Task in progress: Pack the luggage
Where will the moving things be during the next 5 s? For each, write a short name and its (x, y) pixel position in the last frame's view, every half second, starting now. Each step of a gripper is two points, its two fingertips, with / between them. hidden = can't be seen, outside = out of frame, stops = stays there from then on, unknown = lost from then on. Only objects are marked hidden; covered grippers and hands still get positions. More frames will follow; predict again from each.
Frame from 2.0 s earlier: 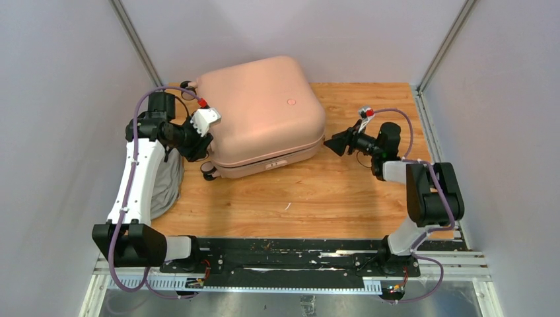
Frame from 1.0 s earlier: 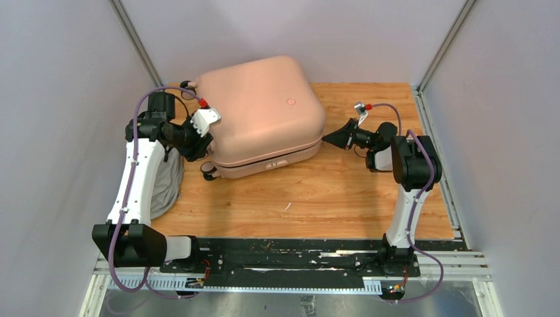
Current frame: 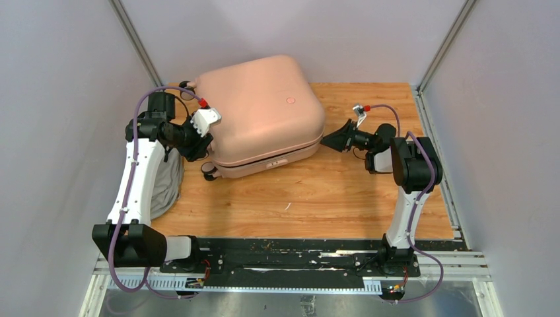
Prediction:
robot's left gripper: (198, 144)/(206, 154) (199, 144)/(206, 154) (199, 144)/(206, 154) (199, 143)/(206, 153) (199, 143)/(206, 153) (204, 137)/(212, 146) (209, 139)/(216, 147) (197, 133)/(213, 152) (182, 106)/(203, 125) (161, 112)/(182, 123) (181, 97)/(200, 111)
robot's right gripper: (321, 141)/(322, 138) (320, 138)/(322, 136) (321, 132)/(321, 132) (325, 129)/(325, 129) (327, 131)/(328, 129) (329, 123)/(334, 121) (325, 125)/(331, 121) (315, 129)/(318, 126) (316, 132)/(321, 129) (309, 98)/(318, 99) (312, 129)/(315, 128)

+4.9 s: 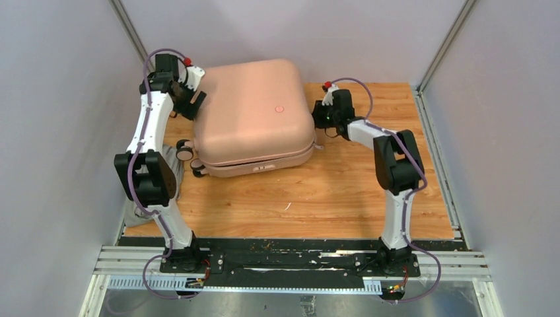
pink hard-shell suitcase: (253, 118) (262, 129) (265, 130) stops
robot's left gripper: (174, 105)/(194, 116) (215, 76)/(233, 95) (289, 140)/(278, 171) (299, 165)/(279, 183) (300, 166)/(280, 182) (303, 152)/(285, 167) (287, 164)/(271, 180) (271, 189)/(266, 193) (251, 181)/(248, 185) stops
robot's right gripper: (307, 122)/(310, 121) (322, 156)/(332, 156) (322, 175)/(341, 172) (308, 200)/(319, 194) (298, 199)/(307, 192) (308, 189)/(310, 188) (312, 188)/(314, 187) (311, 188)/(313, 187) (311, 188)/(312, 187) (311, 188)/(312, 187) (303, 191)/(304, 190)

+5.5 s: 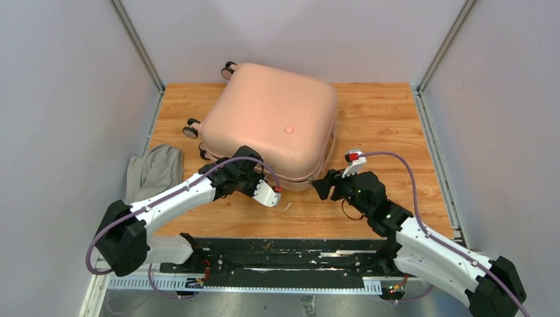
robot's right gripper: (313, 181)/(327, 177) (308, 181)/(322, 176) (306, 180)/(313, 177) (304, 180)/(313, 177) (302, 182)/(314, 178) (303, 182)/(313, 179) (305, 181)/(313, 178) (305, 184)/(315, 180) (306, 184)/(313, 182) (307, 185)/(307, 185) (303, 187)/(304, 187)

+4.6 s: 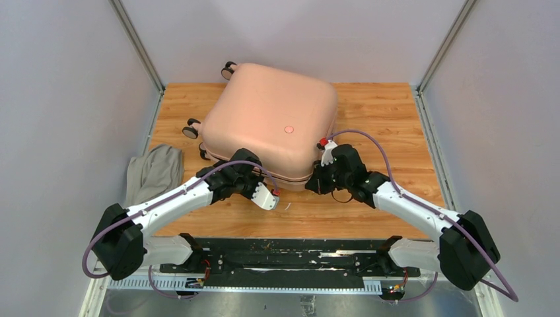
pink hard-shell suitcase: (270, 126) (270, 123) (275, 123) (276, 123) (276, 123) (276, 124) (277, 125) (278, 127) (279, 130) stops
robot's left gripper: (252, 179)/(252, 179) (253, 177)/(253, 177) (253, 164)/(247, 183) (201, 104)/(206, 130) (201, 114)/(201, 128) (198, 112)/(199, 125) (198, 118)/(201, 131) (200, 116)/(205, 128) (196, 117)/(203, 129) (195, 124)/(202, 135) (195, 134)/(200, 147)
robot's right gripper: (306, 186)/(307, 185) (298, 187)/(298, 187) (298, 186)/(298, 186) (301, 184)/(301, 184) (302, 184)/(302, 184) (304, 184)/(305, 184) (311, 186)/(311, 186) (317, 185)/(317, 185) (302, 197)/(302, 197) (315, 191)/(316, 191) (325, 181)/(325, 181)

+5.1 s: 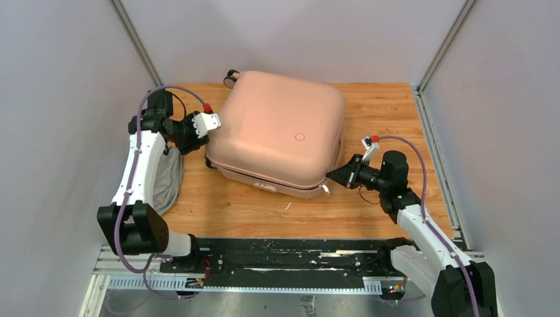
pink hard-shell suitcase: (277, 133) (275, 133) (274, 133) (274, 133) (274, 133) (274, 133) (274, 133) (273, 133) (271, 132) (264, 130) (261, 129)
robot's left gripper: (194, 134)/(198, 147) (193, 131)/(198, 144) (192, 130)/(198, 143) (192, 129)/(198, 141) (190, 127)/(197, 140) (191, 126)/(197, 140) (191, 126)/(197, 140) (191, 126)/(197, 139) (190, 129)/(196, 142) (180, 135)/(188, 148) (180, 136)/(188, 149)
robot's right gripper: (327, 174)/(327, 174) (324, 180)/(334, 177) (318, 185)/(324, 183) (315, 190)/(320, 187) (312, 189)/(316, 187) (313, 190)/(318, 187) (311, 196)/(319, 193) (309, 193)/(316, 190) (312, 190)/(320, 186) (306, 180)/(311, 178) (306, 178)/(313, 175)

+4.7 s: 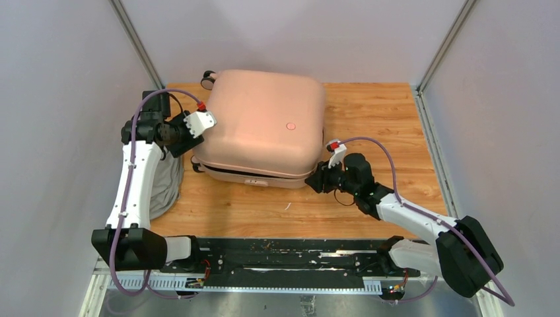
robot's left gripper: (180, 135)/(188, 148) (180, 136)/(188, 149) (180, 136)/(188, 149) (182, 138)/(191, 150) (179, 133)/(188, 146) (183, 142)/(193, 153) (183, 143)/(193, 153) (186, 147)/(196, 158) stops
robot's right gripper: (306, 179)/(312, 176) (309, 178)/(310, 177) (310, 177)/(310, 177) (302, 183)/(302, 183) (298, 187)/(298, 187) (313, 181)/(321, 178) (310, 180)/(320, 178) (302, 156)/(312, 153) (311, 154)/(321, 150) (310, 157)/(317, 152) (312, 155)/(313, 154)

